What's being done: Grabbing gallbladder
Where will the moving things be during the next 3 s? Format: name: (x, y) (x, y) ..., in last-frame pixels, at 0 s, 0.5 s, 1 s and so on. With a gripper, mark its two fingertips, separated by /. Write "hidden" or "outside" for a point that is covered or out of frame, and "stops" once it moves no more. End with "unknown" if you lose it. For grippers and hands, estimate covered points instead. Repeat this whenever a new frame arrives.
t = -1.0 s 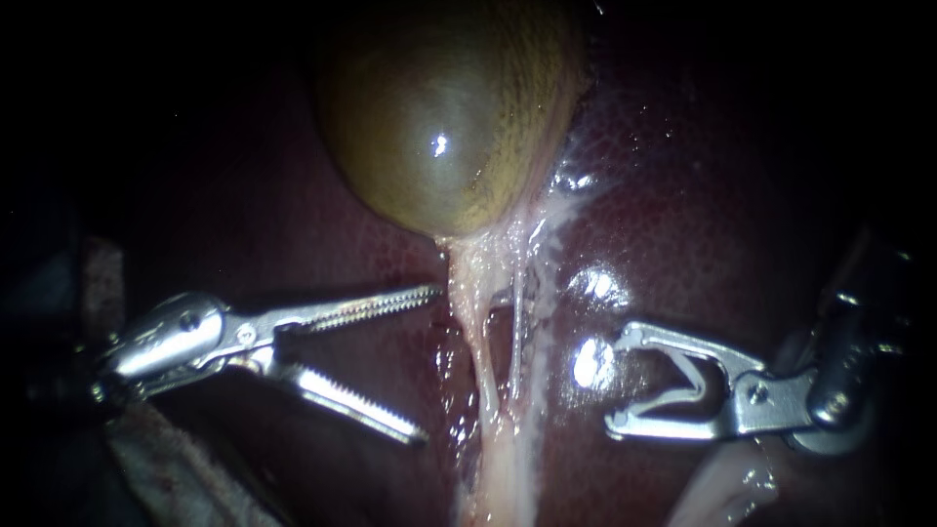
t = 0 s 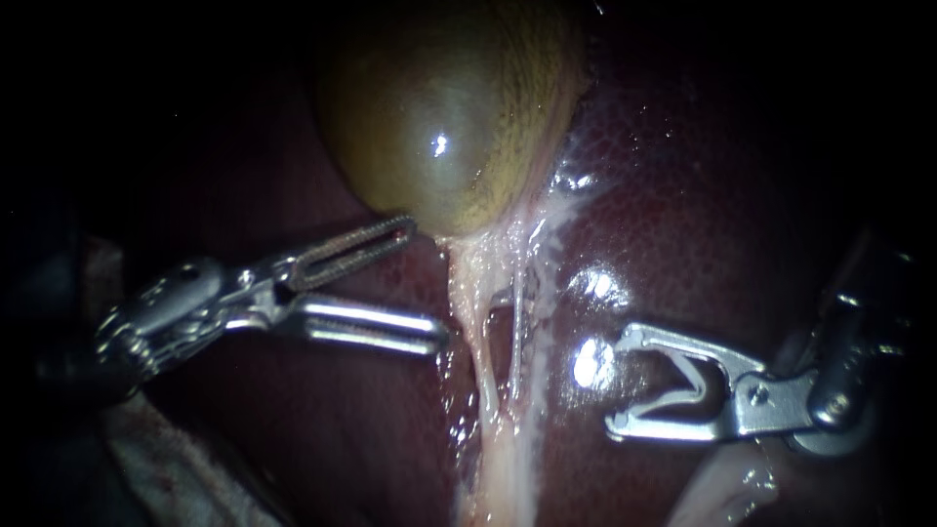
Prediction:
left gripper: (413, 224)/(447, 338) (400, 206)/(444, 263) (438, 240)/(482, 278) (462, 243)/(491, 268) (486, 247)/(500, 258) (481, 246)/(490, 255) (478, 246)/(486, 255)

